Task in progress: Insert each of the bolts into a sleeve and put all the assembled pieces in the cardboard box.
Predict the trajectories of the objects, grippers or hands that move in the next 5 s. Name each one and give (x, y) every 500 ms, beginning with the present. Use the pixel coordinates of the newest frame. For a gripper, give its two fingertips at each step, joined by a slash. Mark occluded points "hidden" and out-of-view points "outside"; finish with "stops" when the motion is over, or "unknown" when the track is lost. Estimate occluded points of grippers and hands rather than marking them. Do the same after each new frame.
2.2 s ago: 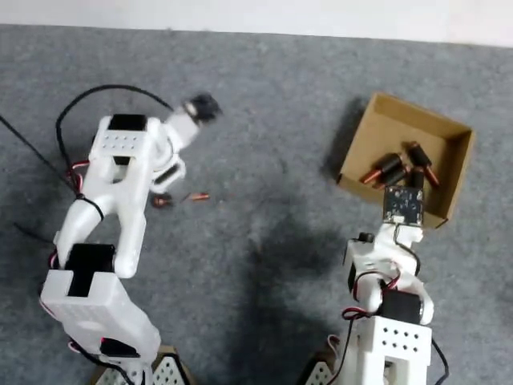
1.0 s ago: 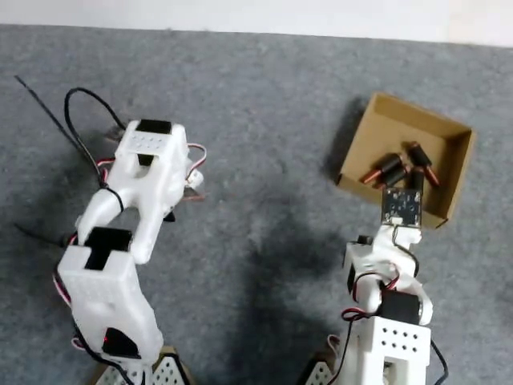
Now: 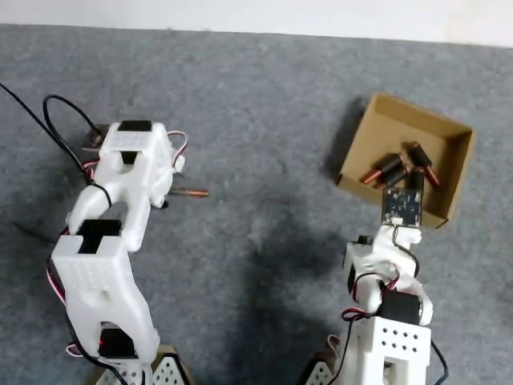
copper bolt: (180, 191) (179, 198) (178, 206) (179, 203) (180, 194) (181, 185) (193, 187) (208, 191) (219, 198) (225, 206) (239, 213)
black sleeve: (366, 241) (351, 231) (337, 221) (311, 219) (277, 222) (243, 226) (239, 226) (242, 226) (244, 226) (246, 227) (251, 227)
left gripper: (165, 206)/(165, 181) (164, 206)/(167, 188) (164, 205)/(170, 194) (163, 198)/(171, 189) (161, 187)/(170, 177) (160, 175)/(170, 164) (172, 175)/(183, 165) (187, 177)/(199, 169) (198, 182)/(210, 174) (204, 189)/(217, 182) (220, 197)/(234, 191)
right gripper: (358, 242)/(371, 244) (343, 231)/(358, 232) (328, 219)/(344, 221) (302, 216)/(318, 218) (268, 218)/(284, 221) (234, 220)/(249, 223) (229, 220)/(245, 224) (232, 220)/(248, 223) (234, 220)/(250, 223) (236, 221)/(252, 223) (242, 221)/(258, 221)

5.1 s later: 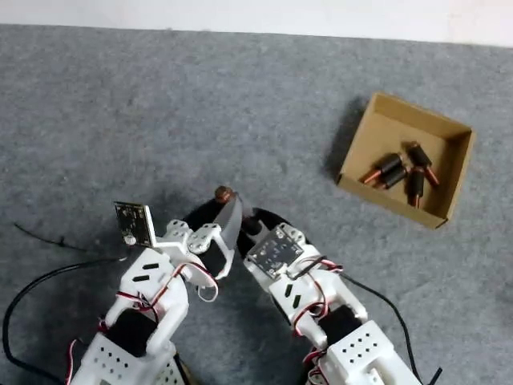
copper bolt: (242, 215) (253, 222) (281, 220) (338, 189) (370, 154) hidden hidden hidden (372, 164) stops
black sleeve: (252, 227) (258, 228) (279, 216) (337, 185) (370, 150) hidden hidden hidden (374, 159) stops
left gripper: (223, 199)/(237, 193) (228, 204)/(271, 207) (188, 184)/(221, 174) (159, 168)/(185, 148) (159, 168)/(186, 148) (159, 168)/(187, 149) (160, 176)/(188, 158) (163, 216)/(196, 202) (166, 255)/(203, 245) (171, 267)/(203, 260) (175, 270)/(202, 266)
right gripper: (244, 221)/(259, 221) (250, 224)/(265, 222) (269, 213)/(286, 212) (327, 182)/(345, 183) (361, 148)/(378, 151) (363, 140)/(383, 144) (360, 155)/(384, 159) (347, 199)/(365, 203) (334, 242)/(347, 246) (332, 258)/(342, 260) (333, 265)/(341, 265)

